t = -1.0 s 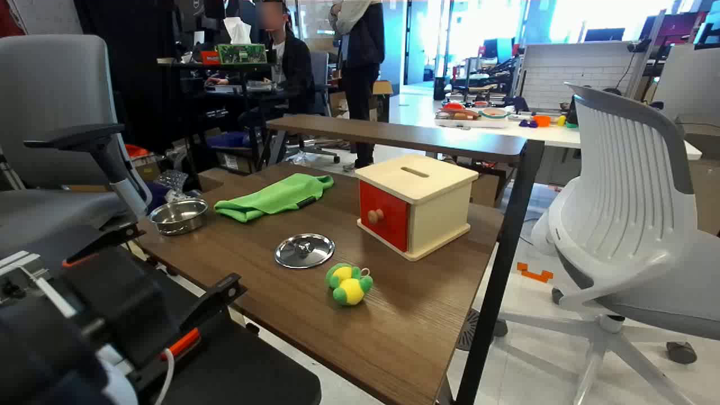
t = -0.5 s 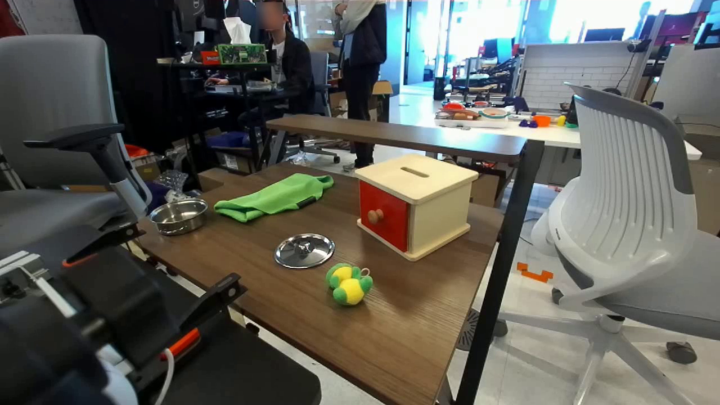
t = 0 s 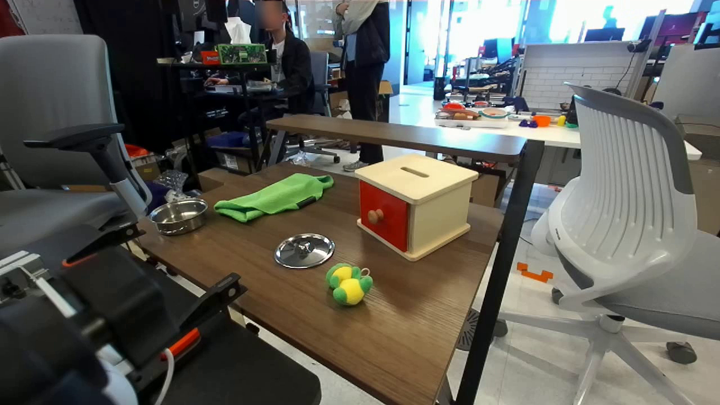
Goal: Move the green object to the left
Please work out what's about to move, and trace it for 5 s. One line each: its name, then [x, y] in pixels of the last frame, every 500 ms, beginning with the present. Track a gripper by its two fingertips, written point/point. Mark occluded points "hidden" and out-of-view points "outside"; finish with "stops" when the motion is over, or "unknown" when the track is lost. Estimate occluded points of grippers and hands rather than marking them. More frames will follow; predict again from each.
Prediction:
green and yellow plush toy: [349, 283] [349, 283] [349, 283] [349, 283] [349, 283] [349, 283] [349, 283] [344, 288] [318, 301] [299, 304] [299, 304]
gripper: [218, 21]/[174, 14] [254, 72]/[220, 62] [279, 136]/[245, 123] [332, 193]/[291, 177] [356, 250]/[308, 233] [376, 271]/[330, 252] [378, 299]/[331, 278] [380, 302]/[339, 285] [366, 295]/[354, 290] [360, 273]/[348, 268] [347, 299]/[308, 276]

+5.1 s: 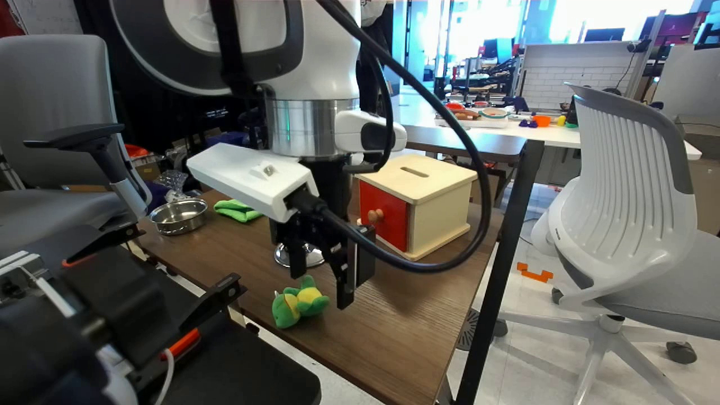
green and yellow plush toy: [299, 304] [299, 304] [295, 303] [297, 302] [296, 278] [295, 255] [289, 217] [280, 157] [298, 133] [323, 146] [337, 164]
gripper: [343, 305]/[300, 279] [325, 303]/[283, 267] [324, 299]/[283, 265] [327, 321]/[291, 292] [332, 292]/[320, 285] [326, 275]/[320, 272] [304, 212]/[299, 210] [289, 150]/[283, 150] [307, 127]/[302, 127] [332, 142]/[328, 141] [346, 161]/[342, 160]

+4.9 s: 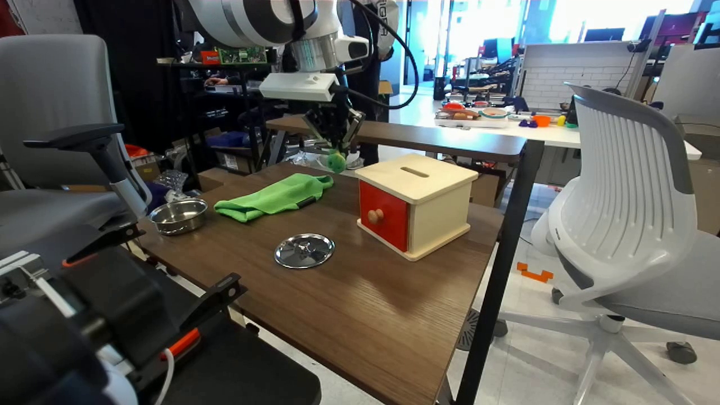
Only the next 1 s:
green and yellow plush toy: [336, 161] [342, 183] [342, 198]
gripper: [344, 157]/[340, 157] [352, 181]/[347, 181] [351, 197]/[346, 196]

